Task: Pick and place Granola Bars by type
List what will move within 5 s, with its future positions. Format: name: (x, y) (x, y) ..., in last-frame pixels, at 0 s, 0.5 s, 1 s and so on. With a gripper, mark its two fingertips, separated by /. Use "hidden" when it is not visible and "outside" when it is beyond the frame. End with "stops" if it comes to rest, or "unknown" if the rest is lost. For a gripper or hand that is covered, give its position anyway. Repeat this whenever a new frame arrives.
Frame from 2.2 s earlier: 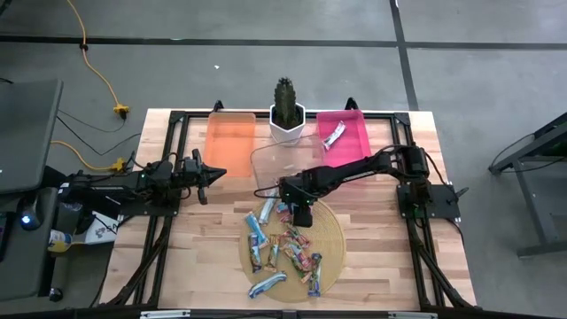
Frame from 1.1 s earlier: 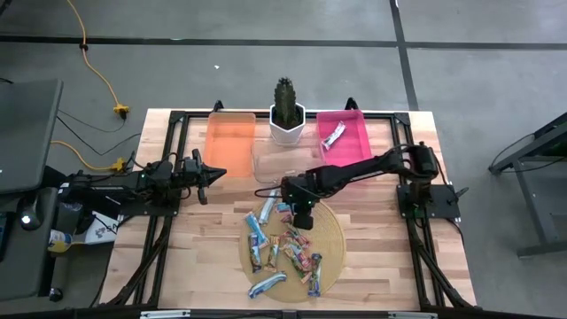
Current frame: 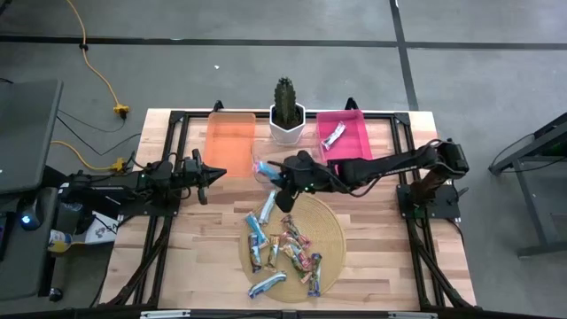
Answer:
blue and pink granola bar: (269, 172) (283, 152) (284, 154) hidden hidden hidden hidden (299, 170) stops
robot's right gripper: (270, 180)/(272, 177) (279, 160)/(281, 158) (287, 161)/(289, 159) (288, 152)/(290, 149) (280, 143)/(281, 140) (290, 156)/(291, 153) (293, 164)/(294, 160) (291, 167)/(294, 157) (279, 185)/(282, 177) (271, 212)/(274, 204) (282, 256)/(287, 249)

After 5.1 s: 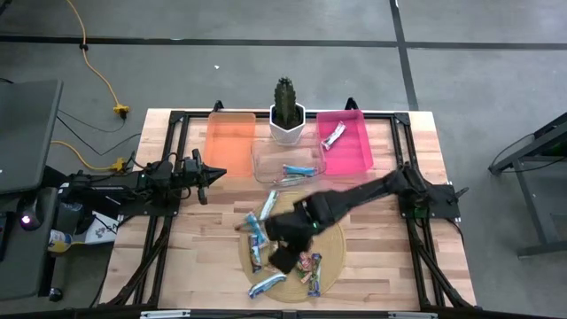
blue granola bar: (315, 275) (315, 275) hidden hidden (315, 275) (315, 275) (315, 275) hidden hidden hidden (265, 206)
robot's right gripper: (287, 264)/(293, 257) (302, 271)/(314, 265) (304, 289)/(317, 284) (307, 292)/(319, 288) (312, 281)/(324, 277) (311, 276)/(324, 272) (309, 281)/(321, 277) (314, 281)/(319, 279) (312, 275)/(314, 275) (306, 264)/(308, 263) (278, 231)/(279, 230)

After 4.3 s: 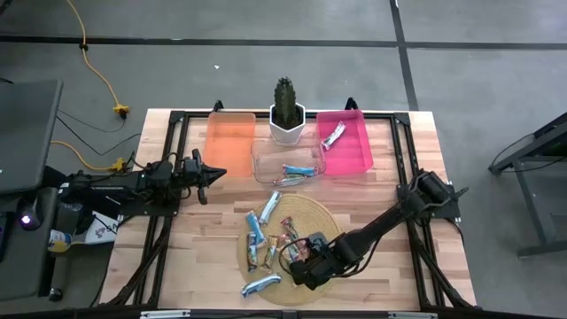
blue granola bar: hidden hidden (263, 198) (253, 158) (245, 129) (220, 135) (222, 127) (225, 129) (229, 132) (232, 140) (233, 144)
robot's right gripper: (309, 270)/(312, 269) (294, 246)/(296, 245) (257, 208)/(258, 207) (243, 156)/(244, 154) (241, 132)/(242, 131) (218, 138)/(219, 136) (220, 130)/(221, 129) (223, 131)/(224, 130) (225, 133)/(226, 132) (230, 145)/(231, 144) (228, 147)/(232, 146)

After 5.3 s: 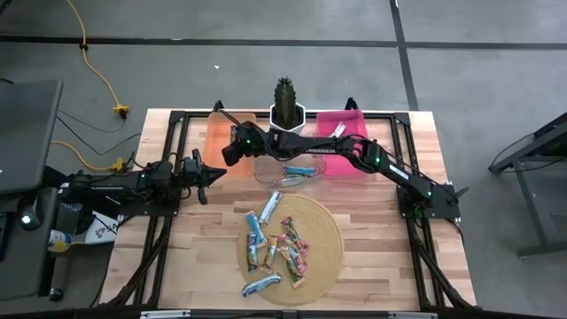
blue granola bar: (234, 144) (232, 142) (229, 143) (226, 144) (225, 155) stops
robot's right gripper: (227, 148)/(232, 145) (222, 149)/(230, 144) (219, 151)/(227, 145) (219, 152)/(225, 143) (220, 150)/(225, 139) (219, 131)/(225, 119) (220, 125)/(226, 113) (235, 160)/(238, 148) (256, 222)/(258, 210) (272, 247)/(277, 234) (287, 243)/(297, 232)

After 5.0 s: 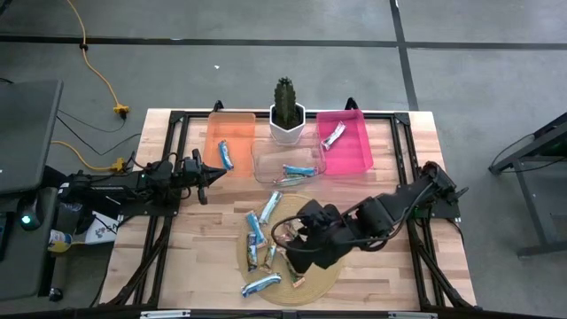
robot's right gripper: (287, 243)/(297, 232) (288, 241)/(300, 233) (283, 238)/(294, 230) (283, 233)/(295, 223) (286, 232)/(299, 222) (285, 234)/(297, 224) (285, 236)/(297, 226) (283, 231)/(295, 222) (286, 240)/(298, 232) stops

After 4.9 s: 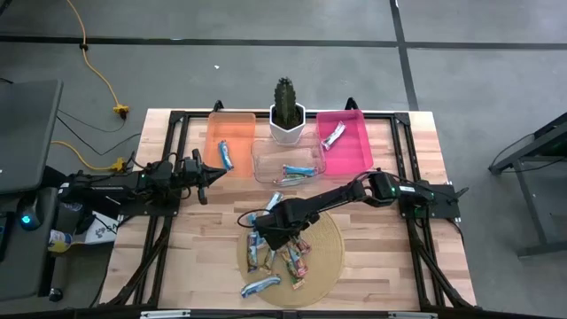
pink and brown granola bar: (296, 237) (296, 237) (294, 235) (289, 226) hidden hidden hidden hidden hidden (297, 158) (298, 159)
robot's right gripper: (288, 237)/(296, 231) (289, 233)/(294, 230) (289, 229)/(292, 227) (284, 220)/(287, 218) (266, 193)/(269, 191) (264, 164)/(267, 161) (275, 138)/(277, 135) (277, 143)/(278, 140) (283, 158)/(283, 155) (291, 161)/(291, 158) (289, 165)/(289, 159)

